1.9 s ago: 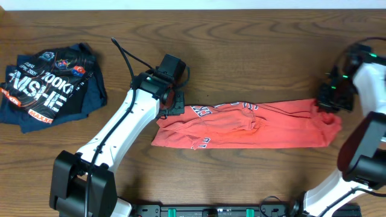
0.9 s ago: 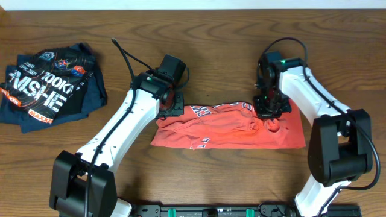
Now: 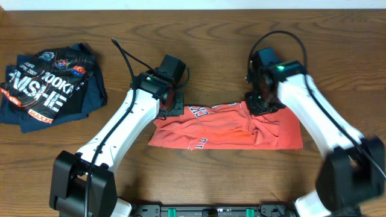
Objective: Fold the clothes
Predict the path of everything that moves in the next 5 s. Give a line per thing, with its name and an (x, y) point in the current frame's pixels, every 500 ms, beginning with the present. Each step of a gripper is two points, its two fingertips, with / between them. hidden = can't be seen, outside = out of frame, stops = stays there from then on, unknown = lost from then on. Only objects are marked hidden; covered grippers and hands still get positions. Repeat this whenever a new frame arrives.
red printed t-shirt: (228, 126) (228, 126) (228, 126) (228, 126) (228, 126) (228, 126) (228, 126) (231, 126) (231, 125) (208, 120) (197, 115)
robot's left gripper: (168, 109)/(176, 108) (168, 109)/(176, 108) (168, 109)/(176, 108) (167, 109)/(176, 108) (159, 111)/(177, 111) (158, 116)/(176, 115) (160, 126)/(178, 126) (173, 132)/(188, 131) (182, 135)/(183, 135) (152, 114)/(153, 114) (149, 105)/(150, 105)
robot's right gripper: (254, 110)/(261, 109) (282, 118)/(288, 118) (251, 128)/(256, 128) (242, 127)/(247, 126) (277, 107)/(288, 107) (278, 114)/(289, 115) (278, 114)/(290, 115) (278, 114)/(290, 115) (278, 114)/(290, 115) (275, 112)/(286, 112) (257, 119)/(266, 119)

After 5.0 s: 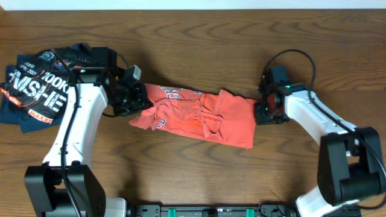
red printed t-shirt: (197, 115) (209, 117) (212, 117) (213, 118) (214, 119) (214, 119) (214, 119) (214, 119) (217, 117) (222, 115) (225, 114)
robot's left gripper: (149, 105)/(150, 105) (179, 112)/(180, 111) (206, 105)/(207, 105) (217, 112)/(219, 112) (228, 116)/(232, 116) (225, 110)/(233, 113) (191, 104)/(200, 104) (192, 116)/(201, 117) (191, 125)/(199, 125) (187, 127)/(195, 127) (193, 86)/(203, 86)
robot's right gripper: (257, 119)/(266, 119) (250, 120)/(259, 119) (246, 122)/(255, 120) (246, 122)/(255, 121) (246, 122)/(255, 121) (248, 121)/(258, 120) (235, 99)/(245, 97) (221, 117)/(231, 113) (233, 115)/(244, 113) (245, 109)/(258, 107) (244, 106)/(259, 103)

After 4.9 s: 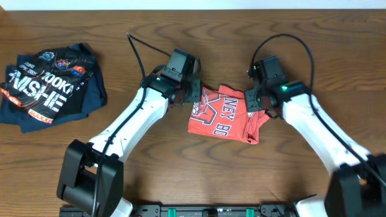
red printed t-shirt: (226, 114) (224, 114) (220, 115) (219, 118) (216, 120) stops
robot's left gripper: (192, 88)/(202, 88) (196, 91)/(206, 92) (195, 110)/(198, 110) (197, 135)/(198, 135) (182, 103)/(195, 104) (197, 104)/(210, 107) (200, 107)/(212, 112) (204, 109)/(211, 112) (204, 113)/(207, 114) (204, 111)/(205, 112) (198, 107)/(202, 109)
robot's right gripper: (246, 101)/(261, 98) (237, 132)/(248, 130) (250, 131)/(263, 129) (246, 104)/(263, 101) (248, 118)/(266, 114) (236, 124)/(252, 119) (222, 132)/(233, 129) (225, 133)/(234, 131) (226, 131)/(234, 129) (226, 135)/(226, 135) (228, 130)/(228, 130)

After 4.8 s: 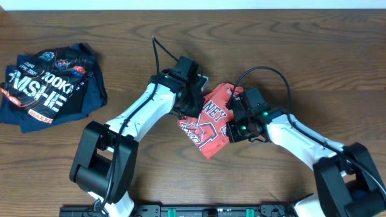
red printed t-shirt: (213, 121) (215, 120) (216, 121) (216, 121) (217, 121) (217, 121) (214, 120) (207, 115) (203, 113) (200, 113) (200, 116)
robot's left gripper: (199, 110)/(200, 111) (194, 99)/(205, 104) (193, 100)/(204, 105) (196, 107)/(207, 111) (205, 114)/(216, 119) (209, 118)/(212, 119) (200, 113)/(201, 114) (191, 109)/(192, 109) (185, 114)/(186, 114) (185, 117)/(186, 117) (185, 122)/(186, 122)
robot's right gripper: (227, 133)/(227, 133) (232, 134)/(232, 134) (234, 133)/(234, 133) (234, 133)/(234, 133) (234, 132)/(234, 132) (234, 132)/(234, 132) (235, 133)/(235, 133) (240, 134)/(240, 134) (226, 122)/(232, 122) (219, 117)/(224, 116) (218, 118)/(221, 118)

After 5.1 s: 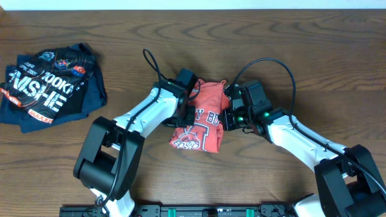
red printed t-shirt: (200, 116) (201, 121) (200, 122) (200, 122) (199, 122) (136, 83) (60, 63) (54, 69) (49, 72) (46, 71) (45, 71)
robot's left gripper: (185, 125)/(186, 125) (180, 133)/(186, 133) (162, 101)/(189, 101) (180, 102)/(202, 106) (194, 105)/(195, 105) (115, 61)/(117, 61) (27, 52)/(29, 52) outside/(15, 66) (51, 59)/(78, 48) (128, 111)/(154, 109) (129, 111)/(159, 115)
robot's right gripper: (219, 118)/(219, 118) (230, 124)/(230, 124) (231, 124)/(231, 124) (232, 125)/(232, 125) (232, 127)/(232, 127) (234, 128)/(234, 128) (236, 130)/(236, 130) (235, 130)/(237, 130) (222, 121)/(247, 119) (252, 95)/(278, 99) (285, 96)/(318, 99)

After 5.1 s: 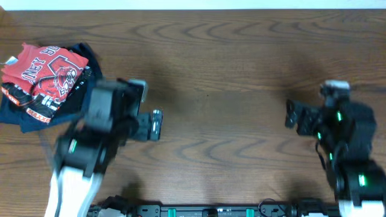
robot's left gripper: (127, 109)/(158, 116) (118, 120)/(152, 128) (118, 120)/(152, 128) (118, 120)/(152, 128) (118, 120)/(151, 128) (118, 120)/(151, 128) (118, 120)/(151, 128) (106, 127)/(140, 131) (109, 140)/(140, 142) (108, 122)/(140, 124) (109, 123)/(140, 125)
robot's right gripper: (289, 102)/(323, 105) (288, 133)/(322, 136) (286, 143)/(319, 147) (285, 135)/(318, 137) (280, 120)/(314, 116) (277, 123)/(310, 118) stops

